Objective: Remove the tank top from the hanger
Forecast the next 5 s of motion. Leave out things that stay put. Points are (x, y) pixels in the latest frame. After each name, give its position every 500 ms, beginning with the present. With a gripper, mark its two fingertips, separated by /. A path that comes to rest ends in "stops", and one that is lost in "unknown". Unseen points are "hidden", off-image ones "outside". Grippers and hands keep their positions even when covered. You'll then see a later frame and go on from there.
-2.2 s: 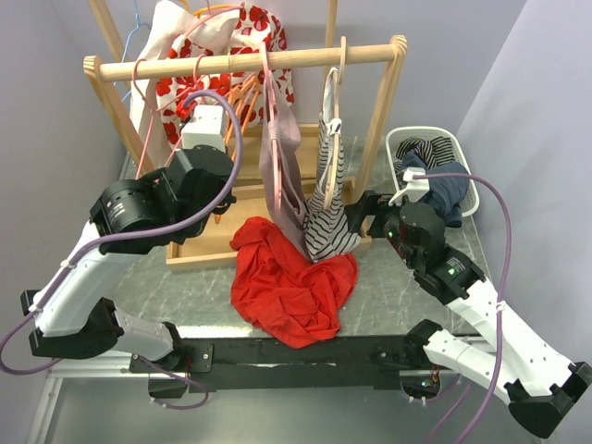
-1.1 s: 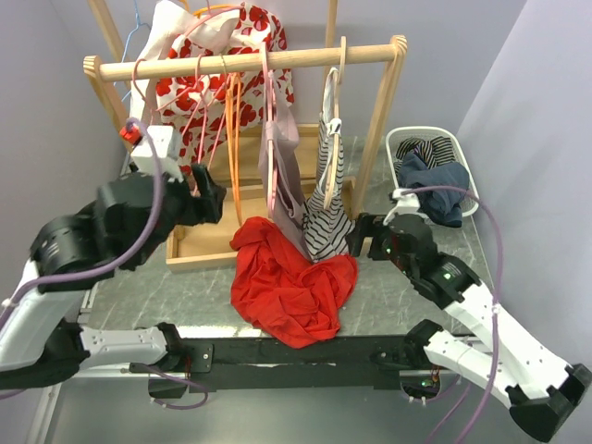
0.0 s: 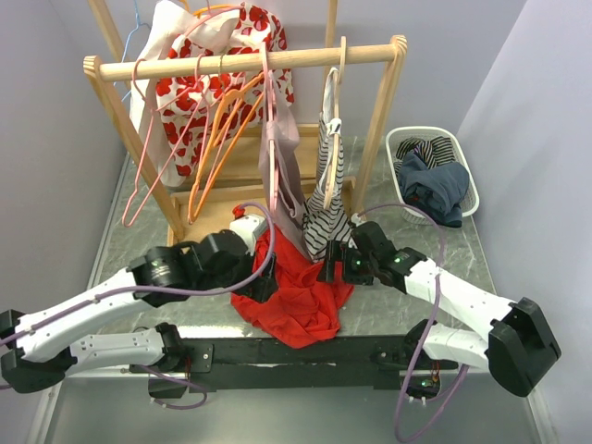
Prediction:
red tank top: (290, 285) (290, 285) (298, 286) (305, 287) (306, 290) (309, 294) (310, 296) (315, 291) (350, 255) (392, 215) (416, 177)
mauve tank top: (282, 171) (282, 171) (282, 168) (281, 166) (281, 165) (281, 164) (281, 164) (282, 164) (285, 162) (294, 168) (296, 179)
robot's left gripper: (246, 273)/(276, 287) (241, 294)/(273, 300) (244, 297)/(275, 301) (251, 276)/(280, 278) (270, 279)/(297, 283) (294, 296)/(312, 307) (282, 278)/(304, 293) (272, 267)/(296, 283) (270, 258)/(294, 277) (268, 256)/(292, 275) (270, 252)/(293, 272)
robot's right gripper: (318, 278)/(345, 280) (316, 280)/(342, 283) (347, 281)/(347, 281) (347, 280)/(368, 288) (333, 283)/(359, 290) (329, 289)/(356, 295) (319, 290)/(347, 295) (337, 291)/(337, 291) (397, 230)/(398, 231) (452, 165)/(454, 167) (495, 67)/(496, 69)

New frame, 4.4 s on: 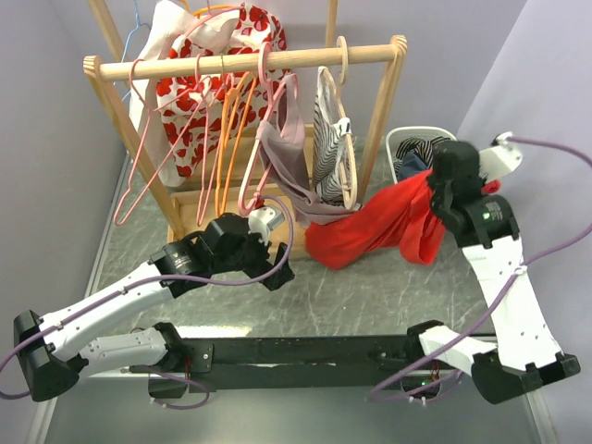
red tank top: (388, 220) (413, 182) (438, 144) (419, 168) (418, 168) (418, 168) (420, 166) (422, 155) (422, 145) stops
mauve tank top: (293, 166) (296, 178) (299, 189) (299, 190) (299, 190) (299, 190) (299, 190) (299, 190) (299, 190) (297, 188) (295, 186)
robot's left gripper: (268, 256)/(292, 275) (269, 252)/(293, 272) (272, 251)/(296, 270) (274, 250)/(298, 270) (274, 251)/(298, 271) (274, 251)/(297, 271) (269, 252)/(293, 272) (271, 250)/(296, 270) (271, 248)/(296, 268) (270, 247)/(295, 267) (255, 230)/(281, 251)
robot's right gripper: (446, 173)/(448, 175) (488, 77)/(489, 80) (489, 69)/(490, 71) (424, 153)/(425, 155) (413, 141)/(435, 164) (412, 176)/(430, 199) (416, 171)/(429, 190) (428, 176)/(429, 178) (434, 124)/(435, 126) (415, 157)/(420, 163) (412, 128)/(428, 145)

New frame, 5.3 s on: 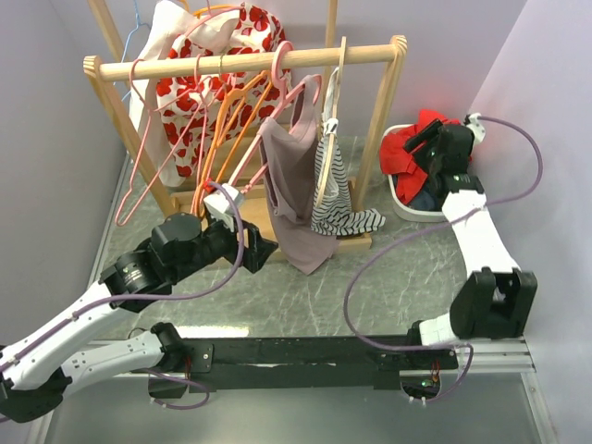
mauve tank top: (296, 185) (296, 184) (297, 184) (297, 184) (298, 177) (300, 173) (297, 176) (287, 176) (285, 175) (286, 173) (288, 171)
thick pink plastic hanger: (272, 126) (275, 125) (276, 125) (277, 125) (283, 122) (292, 119) (289, 123) (270, 131) (265, 132) (268, 131) (272, 128)
robot's left gripper: (248, 224)/(276, 243) (222, 178)/(255, 197) (251, 160)/(285, 182) (249, 144)/(287, 165) (273, 141)/(310, 158) (275, 138)/(291, 144) (265, 138)/(281, 145) (217, 142)/(217, 142) (252, 138)/(288, 156) (256, 128)/(295, 139) (269, 134)/(300, 143)
robot's right gripper: (408, 140)/(425, 156) (395, 161)/(415, 176) (391, 191)/(415, 206) (379, 196)/(402, 209) (374, 198)/(396, 211) (372, 201)/(394, 214) (373, 200)/(396, 213) (374, 201)/(396, 212) (373, 205)/(396, 217) (370, 208)/(393, 220) (368, 210)/(391, 222)

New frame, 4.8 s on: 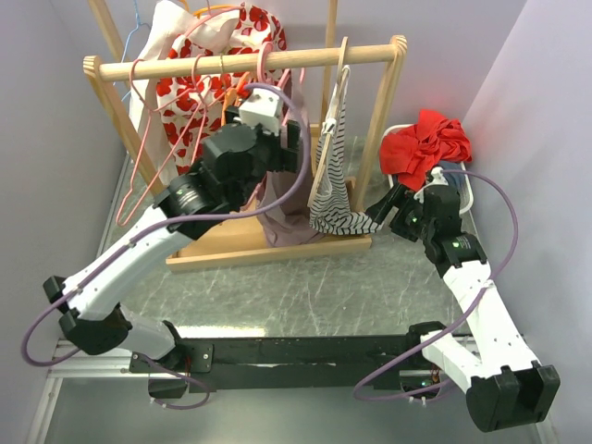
mauve tank top: (287, 172) (292, 169) (289, 169) (281, 171) (278, 172) (278, 172) (279, 172) (282, 171) (268, 177) stops
thick pink plastic hanger: (269, 130) (277, 126) (271, 126) (257, 129) (252, 130) (252, 130) (255, 130) (258, 131) (239, 135) (233, 136) (242, 135)
robot's left gripper: (262, 129)/(298, 139) (272, 136)/(288, 140) (247, 129)/(265, 133) (212, 121)/(213, 121) (236, 106)/(274, 114) (242, 123)/(273, 131) (248, 143)/(269, 148) (249, 144)/(266, 148) (213, 120)/(228, 122) (221, 119)/(251, 126) (232, 138)/(255, 144)

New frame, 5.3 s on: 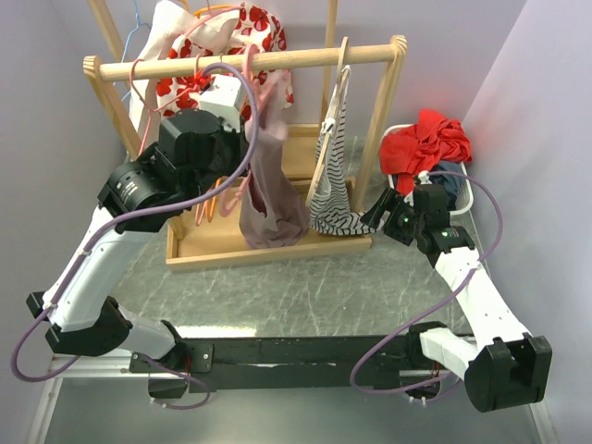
mauve tank top: (270, 176) (272, 171) (271, 168) (263, 188) (252, 232) (265, 267) (274, 267) (280, 261) (283, 264) (287, 267) (288, 273)
thick pink plastic hanger: (252, 133) (252, 131) (248, 130) (239, 156) (228, 213) (246, 253) (266, 250) (279, 239) (283, 243) stops
robot's left gripper: (245, 145)/(250, 146) (250, 145)/(251, 145) (232, 135)/(232, 135) (209, 172)/(210, 172) (178, 230)/(178, 231) (209, 269)/(209, 269) (247, 262)/(248, 262) (256, 246)/(257, 246) (260, 254)/(261, 254) (261, 254)/(261, 255) (247, 258)/(247, 258)
robot's right gripper: (362, 218)/(385, 230) (362, 218)/(385, 230) (362, 219)/(384, 231) (365, 214)/(389, 225) (369, 208)/(392, 217) (375, 211)/(397, 215) (365, 235)/(383, 234) (344, 244)/(362, 243) (326, 232)/(345, 230) (349, 223)/(349, 223) (372, 229)/(372, 229)

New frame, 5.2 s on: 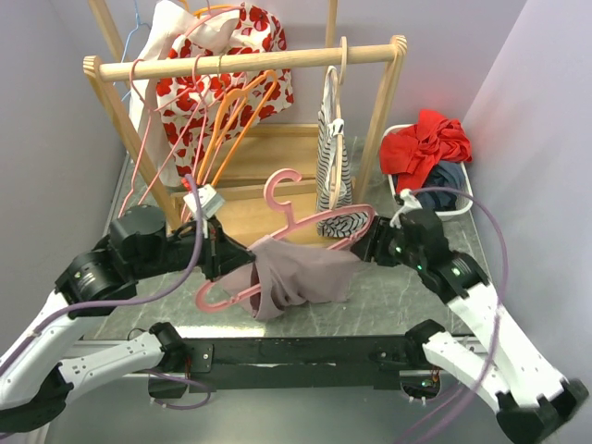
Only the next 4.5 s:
mauve tank top: (289, 276) (289, 281) (290, 286) (291, 291) (294, 296) stops
thick pink plastic hanger: (286, 243) (304, 245) (322, 246) (344, 245) (373, 236) (369, 237) (359, 235) (345, 238) (333, 234) (311, 232)
robot's left gripper: (255, 255)/(255, 255) (271, 260)/(271, 261) (294, 269)/(295, 269) (289, 269)/(300, 281) (284, 269)/(303, 287) (290, 257)/(311, 280) (300, 260)/(319, 284) (308, 278)/(309, 279) (293, 271)/(294, 273) (254, 268)/(254, 269)
robot's right gripper: (353, 247)/(367, 249) (342, 237)/(355, 239) (336, 218)/(347, 225) (357, 218)/(359, 220) (378, 213)/(381, 215) (371, 211)/(373, 213) (361, 208)/(362, 211) (355, 205)/(356, 208) (376, 204)/(384, 215) (408, 202)/(420, 216)

